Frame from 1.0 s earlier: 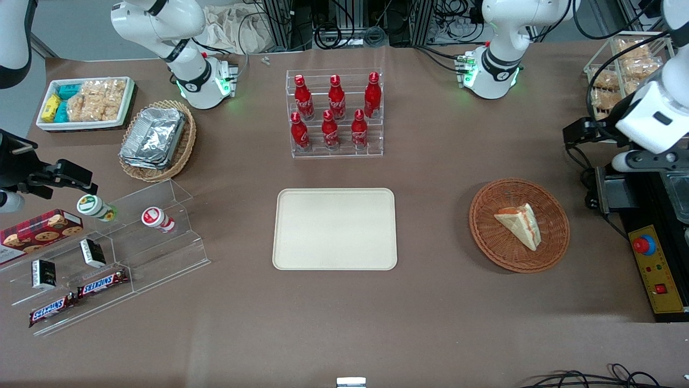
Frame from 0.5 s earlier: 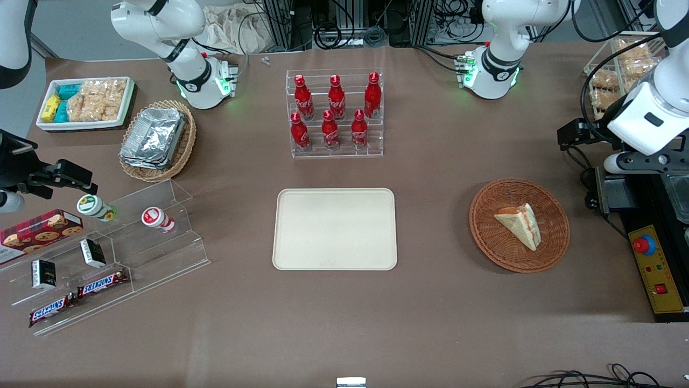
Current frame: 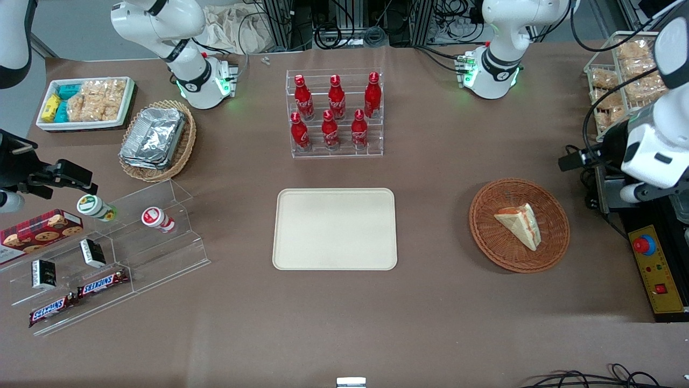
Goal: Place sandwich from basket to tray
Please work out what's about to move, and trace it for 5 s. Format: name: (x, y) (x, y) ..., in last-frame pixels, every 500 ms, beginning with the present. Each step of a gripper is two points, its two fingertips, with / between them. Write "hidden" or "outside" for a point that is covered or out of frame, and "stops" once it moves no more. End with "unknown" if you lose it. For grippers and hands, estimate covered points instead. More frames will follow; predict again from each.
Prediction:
triangular sandwich: (521, 224) (521, 224) (521, 224) (521, 224) (524, 220) (508, 209) (462, 205) (425, 215) (389, 226) (380, 228) (380, 227)
right gripper: (560, 160)/(562, 170) (545, 195)/(551, 204) (535, 204)/(535, 214) (525, 213)/(519, 224) (524, 212)/(516, 223) (510, 197)/(499, 204) (467, 195)/(452, 197) (432, 211)/(416, 212) (397, 228)/(381, 228) (414, 221)/(398, 221) (449, 207)/(431, 208)

